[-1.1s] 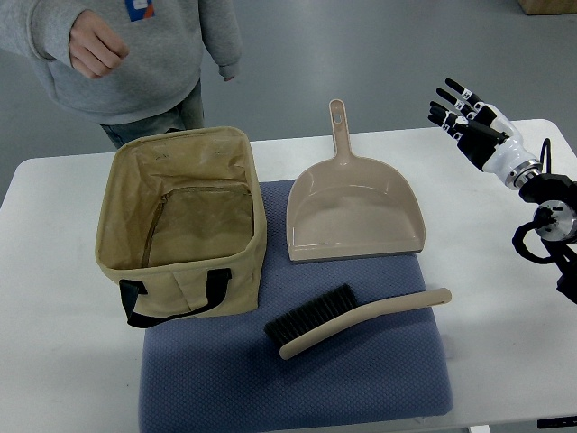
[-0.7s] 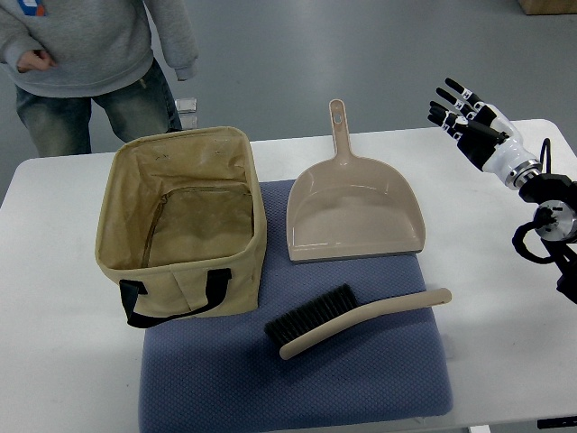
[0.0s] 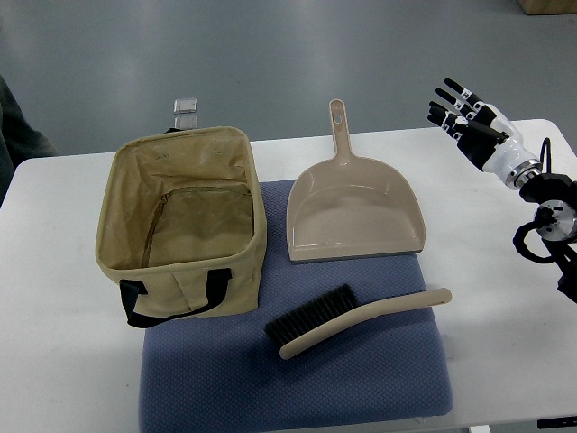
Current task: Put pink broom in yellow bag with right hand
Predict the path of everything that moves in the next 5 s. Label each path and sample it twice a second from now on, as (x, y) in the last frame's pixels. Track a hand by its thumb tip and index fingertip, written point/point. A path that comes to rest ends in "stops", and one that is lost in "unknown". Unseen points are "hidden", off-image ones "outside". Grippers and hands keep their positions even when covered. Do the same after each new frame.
pink hand broom with black bristles: (350, 318) (350, 318) (350, 318) (350, 318) (350, 318) (350, 318) (350, 318) (350, 318) (349, 319) (348, 320) (350, 296)
white and black robot hand: (429, 117)/(431, 104) (434, 116)/(435, 102) (435, 114)/(437, 100) (434, 111)/(436, 98) (426, 120)/(424, 103) (412, 185)/(388, 146) (411, 283)/(358, 227) (415, 313)/(365, 276) (406, 312)/(370, 290) (404, 308)/(381, 291) (404, 263)/(387, 253)

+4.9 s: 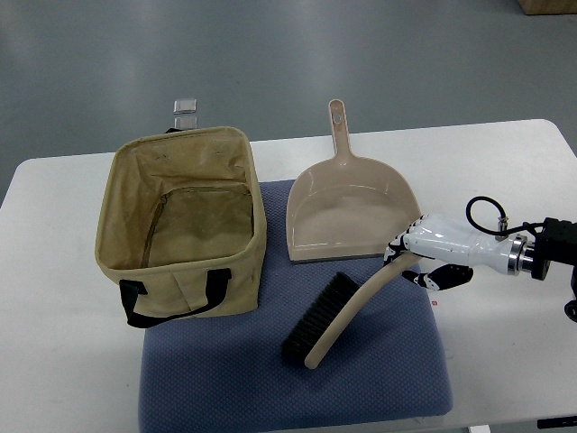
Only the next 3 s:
pink hand broom with black bristles: (347, 306) (349, 193) (317, 109) (220, 150) (200, 197) (193, 206) (188, 208)
white and black robot hand: (403, 273)/(385, 262) (407, 162)/(391, 150) (380, 79)/(365, 64) (279, 106)/(261, 95) (264, 145)/(209, 88) (334, 111)/(305, 70) (416, 66)/(421, 51)

